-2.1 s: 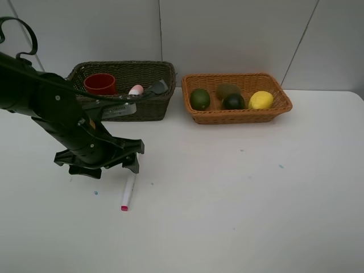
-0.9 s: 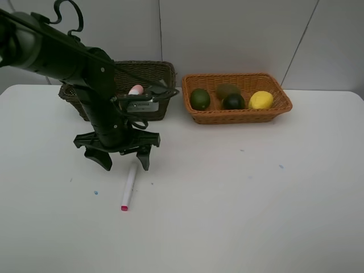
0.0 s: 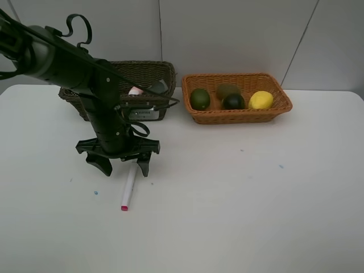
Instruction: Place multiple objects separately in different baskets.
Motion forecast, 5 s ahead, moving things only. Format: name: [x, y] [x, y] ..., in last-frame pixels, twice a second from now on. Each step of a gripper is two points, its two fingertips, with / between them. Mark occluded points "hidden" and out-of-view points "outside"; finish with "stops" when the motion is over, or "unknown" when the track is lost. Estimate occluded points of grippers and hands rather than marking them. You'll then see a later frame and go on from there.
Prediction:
white marker with pink cap: [131, 183] [131, 183] [131, 183] [131, 183] [131, 183] [131, 183] [125, 182] [122, 182] [122, 167] [122, 128] [112, 45]
black robot gripper: [109, 176]/[146, 176] [109, 176]/[146, 176] [106, 179]/[143, 181] [105, 181]/[142, 183] [105, 181]/[142, 183] [105, 181]/[140, 183] [113, 181]/[132, 182] [117, 181]/[127, 182] [118, 166]/[128, 167] [117, 127]/[127, 127] [107, 43]/[118, 44]

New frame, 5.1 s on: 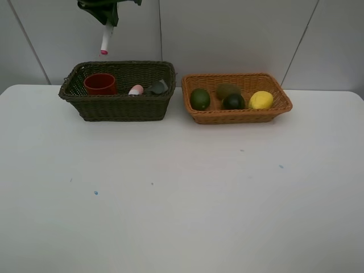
white marker with pink cap: [110, 27] [129, 58] [131, 79] [130, 82] [127, 92] stops
black robot gripper: [105, 24]/[115, 26] [124, 57]/[134, 58] [127, 76]/[136, 78] [124, 77]/[137, 79] [115, 74]/[138, 77] [104, 52]/[133, 58] [92, 31]/[128, 38] outside outside outside outside

